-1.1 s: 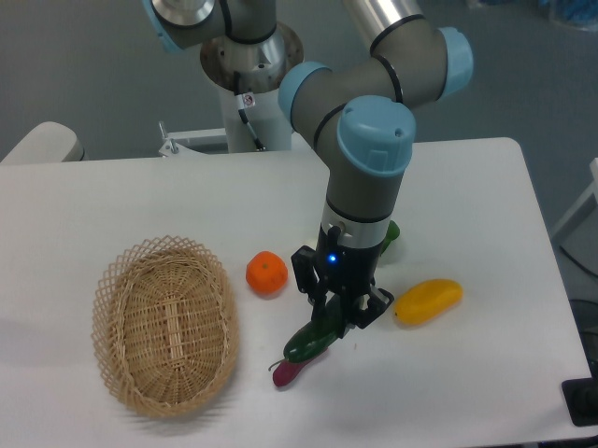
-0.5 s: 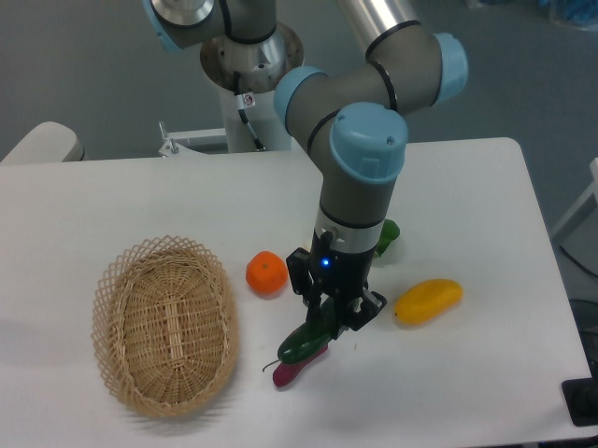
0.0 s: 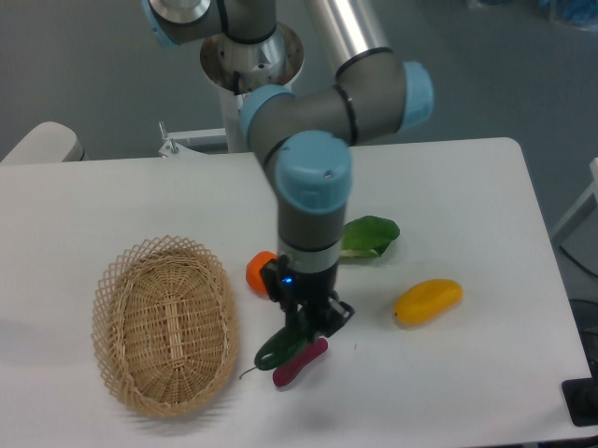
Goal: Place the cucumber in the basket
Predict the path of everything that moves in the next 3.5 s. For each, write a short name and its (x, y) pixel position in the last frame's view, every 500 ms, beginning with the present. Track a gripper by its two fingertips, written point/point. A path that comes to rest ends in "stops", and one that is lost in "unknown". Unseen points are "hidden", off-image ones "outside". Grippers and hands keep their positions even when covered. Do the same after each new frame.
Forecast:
dark green cucumber: (296, 331) (240, 312) (197, 304) (176, 310) (168, 316) (152, 314) (161, 317) (164, 316)
gripper: (312, 335)/(301, 327) (254, 312)/(243, 308) (208, 306)/(197, 302) (183, 314)/(172, 310) (177, 314)/(165, 310) (186, 331)/(138, 314) (271, 343)/(219, 323) (391, 321)/(344, 286)

